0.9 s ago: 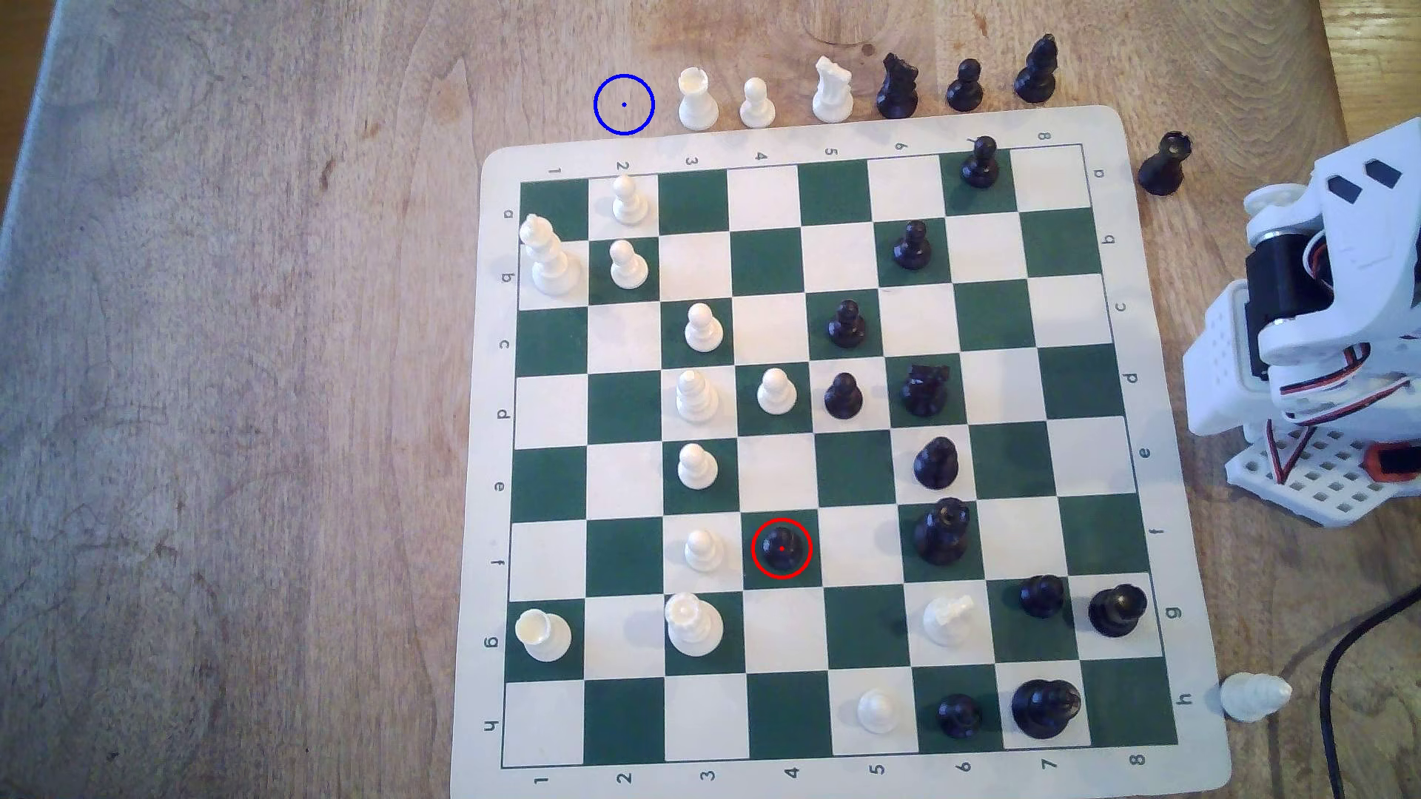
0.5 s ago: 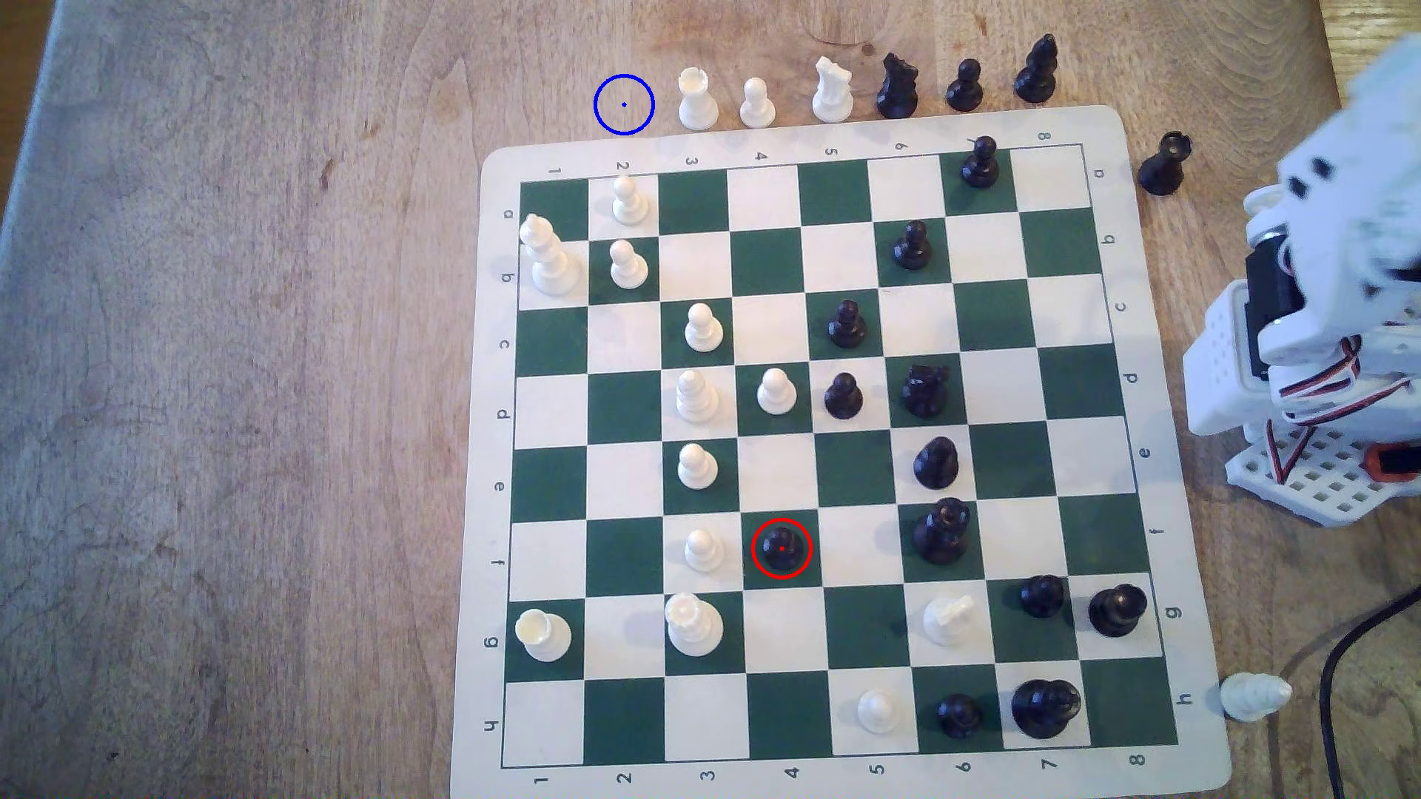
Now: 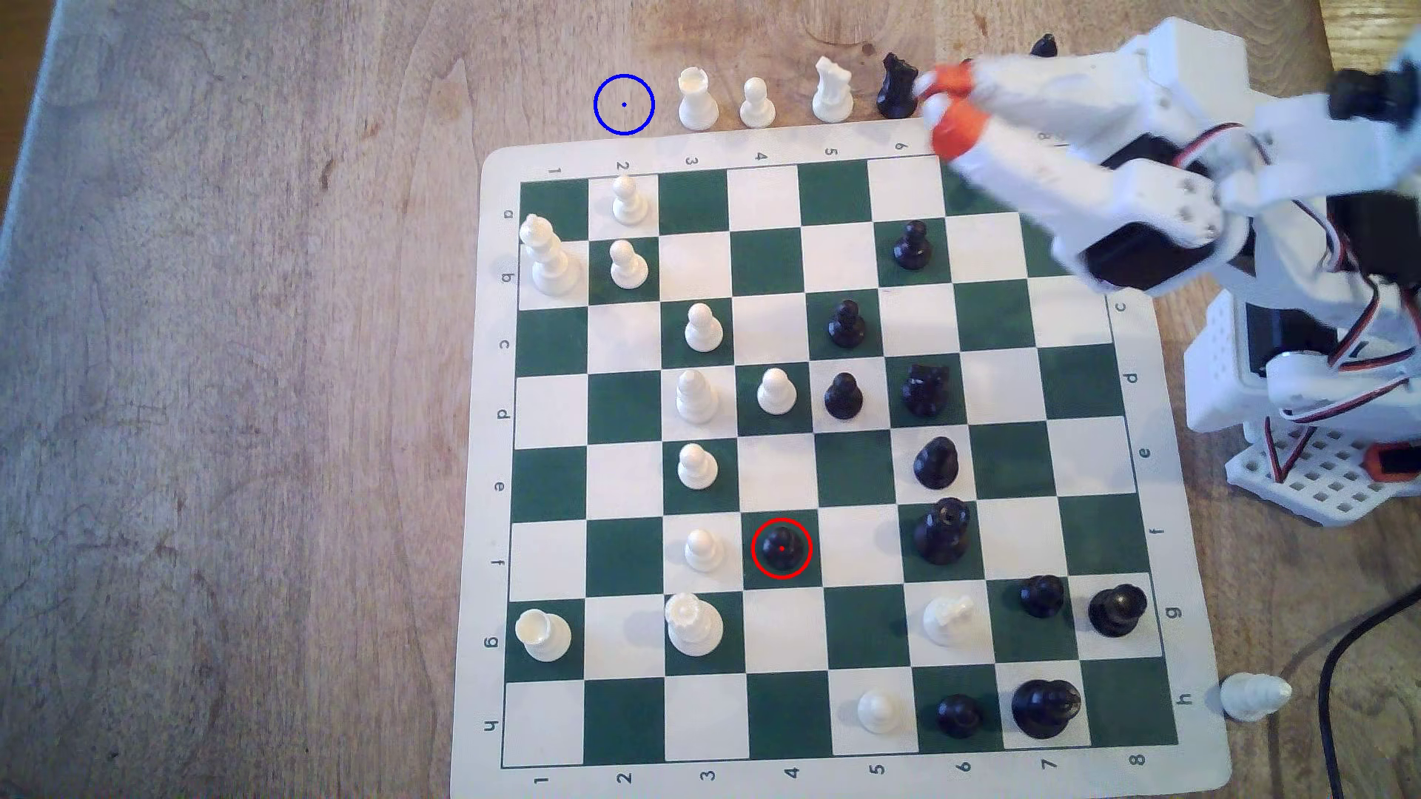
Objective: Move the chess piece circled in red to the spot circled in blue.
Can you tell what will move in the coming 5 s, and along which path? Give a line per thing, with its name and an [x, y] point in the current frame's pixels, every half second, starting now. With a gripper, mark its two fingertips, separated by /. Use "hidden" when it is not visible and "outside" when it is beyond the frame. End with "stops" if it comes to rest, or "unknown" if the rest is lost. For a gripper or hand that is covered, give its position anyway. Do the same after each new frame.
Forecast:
black pawn: [779, 546] [779, 546] [779, 546] [779, 546] [779, 546] [779, 546] [781, 546] [753, 491] [696, 330] [658, 135] [640, 94]
gripper: [881, 162]/[881, 160] [818, 399]/[811, 361] [851, 504]/[835, 463] [801, 552]/[789, 526] [797, 561]/[786, 536] [775, 567]/[765, 544] [782, 567]/[773, 549] [775, 563]/[770, 550] [686, 298]/[687, 285] [648, 142]/[652, 130] [609, 115]/[614, 104]

